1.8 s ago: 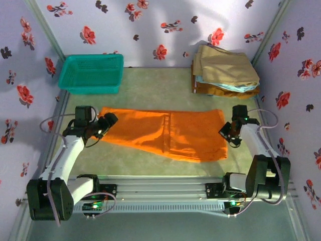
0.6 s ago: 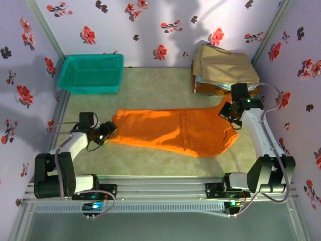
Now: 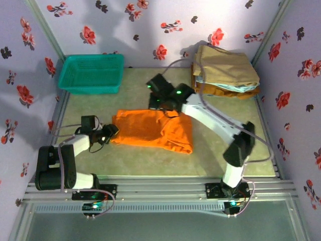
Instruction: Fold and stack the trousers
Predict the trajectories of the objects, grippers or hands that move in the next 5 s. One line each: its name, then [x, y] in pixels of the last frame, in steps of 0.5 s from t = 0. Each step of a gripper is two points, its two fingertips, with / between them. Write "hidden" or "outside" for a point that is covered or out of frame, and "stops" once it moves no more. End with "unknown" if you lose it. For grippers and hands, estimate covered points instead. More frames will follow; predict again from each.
orange trousers: [156, 128] [149, 128] [148, 127] [148, 126] [148, 126] [146, 128] [142, 131] [141, 131] stops
robot's left gripper: [115, 135]/[118, 130] [115, 136]/[119, 131] [112, 138]/[117, 130] [101, 131]/[107, 122] [119, 135]/[124, 131] [120, 127]/[121, 127] [106, 153]/[117, 143] [114, 118]/[116, 116] [117, 134]/[117, 133] [111, 135]/[118, 128] [112, 135]/[120, 129]
robot's right gripper: [156, 104]/[156, 104] [130, 112]/[130, 112] [113, 119]/[121, 120] [139, 102]/[148, 104] [175, 135]/[186, 137] [175, 140]/[184, 141] [175, 138]/[186, 140] [163, 119]/[164, 119] [166, 122]/[171, 124] [184, 89]/[199, 85] [197, 88]/[205, 81]

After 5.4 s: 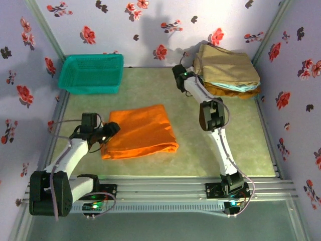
orange trousers: [139, 132] [139, 132] [139, 132] [139, 132] [139, 132] [138, 132] [138, 129] [146, 119] [167, 82] [206, 64] [209, 77]
stack of folded trousers: [226, 72] [224, 78] [206, 84] stops
robot's left gripper: [113, 134]/[119, 128] [112, 130]/[117, 125] [101, 140]/[113, 128] [107, 144]/[114, 139] [103, 147]/[115, 138] [99, 150]/[111, 141] [109, 137]/[110, 137] [113, 123]/[114, 122] [134, 78]/[135, 77] [175, 58]/[176, 58] [169, 82]/[182, 77]
robot's right gripper: [201, 85]/[203, 85] [198, 94]/[199, 94] [168, 107]/[179, 103] [164, 129]/[176, 128] [165, 136]/[172, 137] [167, 136]/[171, 137] [168, 135]/[169, 135] [170, 121]/[170, 121] [200, 80]/[200, 80] [238, 67]/[238, 67] [238, 82]/[246, 88]

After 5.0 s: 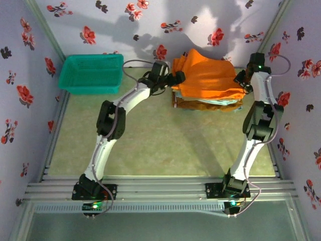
orange trousers: [209, 77] [208, 77] [206, 77] [207, 77] [207, 77] [207, 77] [213, 73] [221, 67] [224, 65] stops
stack of folded trousers: [207, 84] [207, 85] [207, 85] [207, 85] [207, 85] [207, 85] [213, 82] [220, 77] [224, 74] stops
robot's left gripper: [170, 82]/[183, 77] [148, 68]/[162, 63] [107, 100]/[122, 94] [77, 120]/[96, 112] [88, 136]/[103, 126] [101, 138]/[112, 129] [103, 135]/[114, 127] [102, 131]/[114, 123] [78, 122]/[95, 112] [80, 129]/[98, 124] [82, 114]/[100, 109]
robot's right gripper: [238, 82]/[245, 88] [224, 67]/[234, 74] [212, 79]/[220, 86] [227, 82]/[242, 90] [211, 115]/[222, 124] [181, 110]/[185, 112] [183, 97]/[188, 100] [200, 95]/[205, 98] [202, 96]/[215, 105] [215, 120]/[234, 122] [216, 115]/[233, 118]

